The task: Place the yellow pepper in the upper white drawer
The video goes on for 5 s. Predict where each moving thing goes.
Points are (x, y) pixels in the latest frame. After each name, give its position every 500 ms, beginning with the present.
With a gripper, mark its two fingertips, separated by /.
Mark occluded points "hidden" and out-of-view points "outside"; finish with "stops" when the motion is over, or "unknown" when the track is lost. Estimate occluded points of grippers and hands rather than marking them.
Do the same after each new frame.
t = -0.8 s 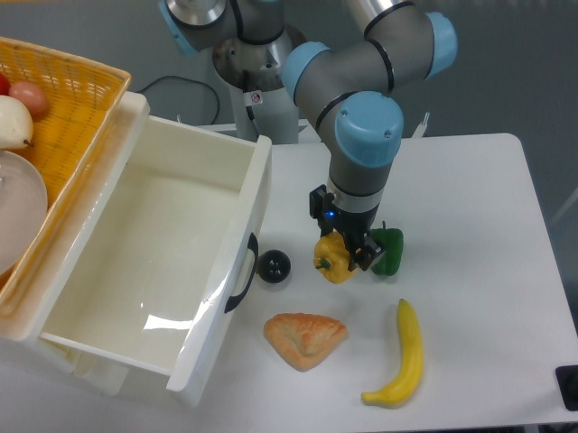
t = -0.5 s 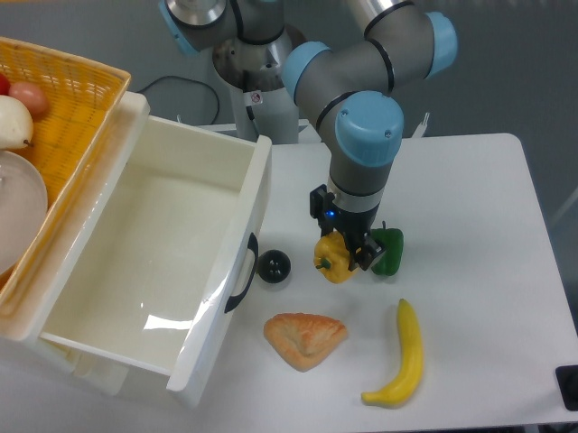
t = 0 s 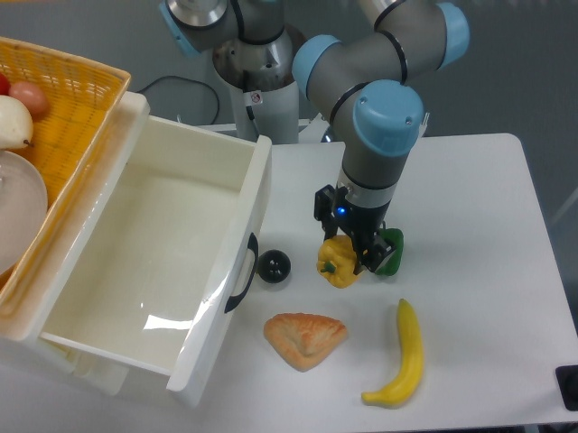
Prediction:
yellow bell pepper: (339, 261) (336, 264) (327, 265) (280, 250) (229, 237) (188, 231) (168, 232) (171, 278) (183, 292) stops
gripper: (343, 261)/(339, 257) (341, 262)/(337, 258) (329, 261)/(324, 259) (289, 247)/(283, 244) (220, 230)/(214, 227) (183, 226)/(177, 223) (170, 230)/(160, 224) (191, 239)/(134, 205) (193, 246)/(136, 210) (260, 252)/(204, 218) (307, 254)/(257, 219)

